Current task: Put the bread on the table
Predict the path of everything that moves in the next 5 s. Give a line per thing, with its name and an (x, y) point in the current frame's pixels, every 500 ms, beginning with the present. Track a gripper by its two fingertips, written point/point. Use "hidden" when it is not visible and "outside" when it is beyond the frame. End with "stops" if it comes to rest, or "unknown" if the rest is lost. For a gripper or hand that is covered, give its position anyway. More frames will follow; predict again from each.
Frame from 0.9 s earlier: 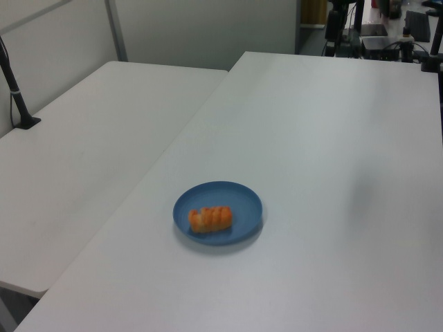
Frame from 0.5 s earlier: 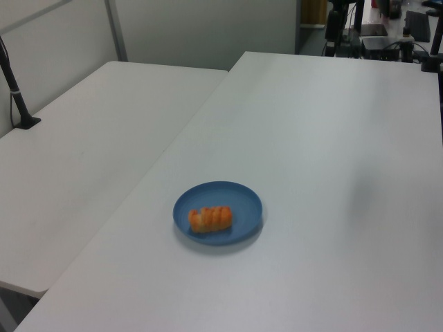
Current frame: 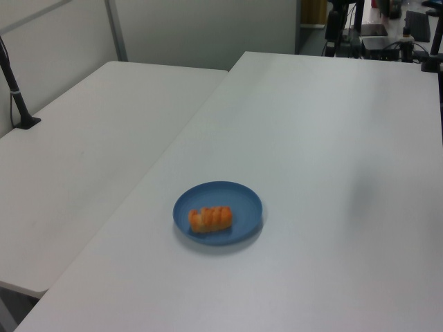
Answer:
golden bread roll: (210, 219) (210, 219) (210, 219) (210, 219) (210, 219) (210, 219) (210, 219) (210, 219) (210, 219) (209, 217) (206, 197)
gripper: (335, 45)/(329, 56) (326, 62)/(323, 74) (289, 80)/(288, 94) (251, 107)/(250, 123) (231, 151)/(231, 170) (219, 183)/(219, 204) (218, 195)/(218, 218) (218, 199)/(218, 223) (218, 206)/(218, 223) (218, 211)/(217, 222) (214, 192)/(213, 201)

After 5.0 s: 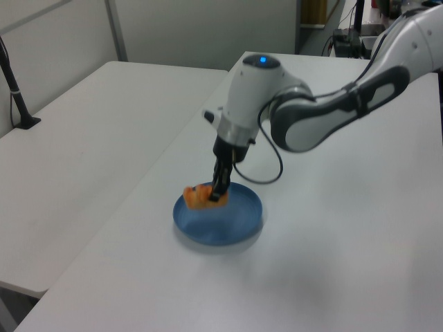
golden bread roll: (206, 196) (214, 132) (236, 84) (254, 67) (262, 74) (269, 83) (272, 91) stops
gripper: (214, 191)/(213, 200) (222, 128)/(220, 135) (245, 79)/(242, 83) (266, 62)/(262, 66) (275, 67)/(271, 71) (275, 81)/(271, 86) (280, 88)/(276, 93) (283, 85)/(274, 95) (287, 46)/(276, 58) (324, 19)/(311, 26) (359, 13)/(343, 19)

